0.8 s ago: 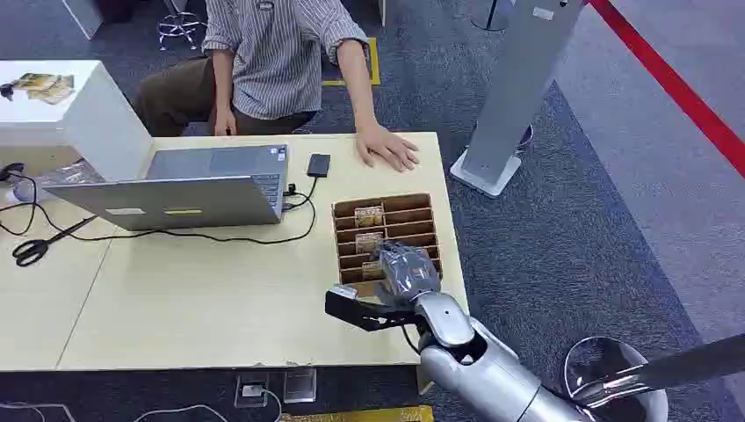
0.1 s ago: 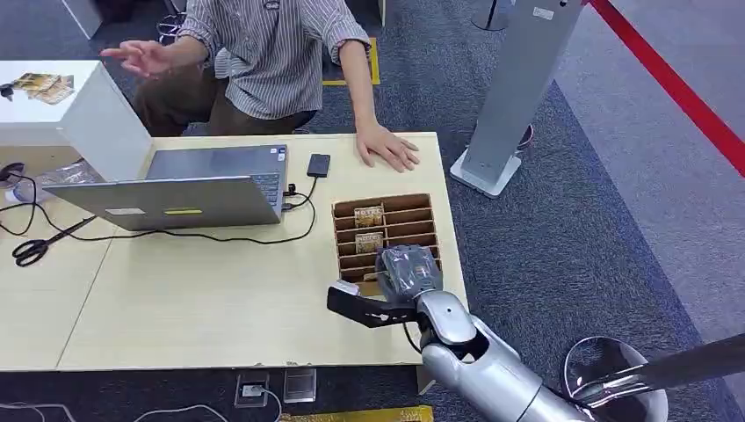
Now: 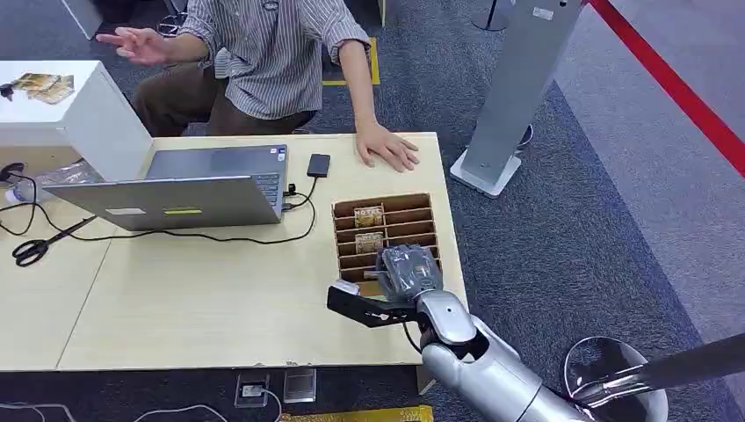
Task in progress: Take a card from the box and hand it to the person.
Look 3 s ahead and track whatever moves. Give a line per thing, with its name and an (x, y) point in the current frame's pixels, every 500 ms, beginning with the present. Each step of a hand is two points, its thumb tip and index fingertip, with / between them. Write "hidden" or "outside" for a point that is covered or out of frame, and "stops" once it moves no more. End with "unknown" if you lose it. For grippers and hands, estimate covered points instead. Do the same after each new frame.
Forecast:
gold printed card: (376, 276) (376, 276) (380, 274) (386, 233) (393, 192) (400, 150) (351, 118)
robot hand: (378, 280)/(378, 268) (380, 280)/(380, 268) (383, 277)/(383, 261) (392, 237)/(394, 223) (402, 197)/(406, 184) (411, 157)/(417, 146) (413, 158)/(426, 120)
human hand on the left: (118, 30)/(97, 37) (247, 135)/(236, 140) (235, 135)/(226, 140) (231, 135)/(222, 140) (227, 134)/(218, 139) (222, 134)/(214, 139) (177, 117)/(159, 116)
human hand on the right: (372, 166)/(402, 171) (372, 166)/(402, 171) (372, 166)/(402, 171) (378, 161)/(394, 169) (383, 156)/(387, 167) (389, 152)/(380, 164) (351, 118)/(350, 126)

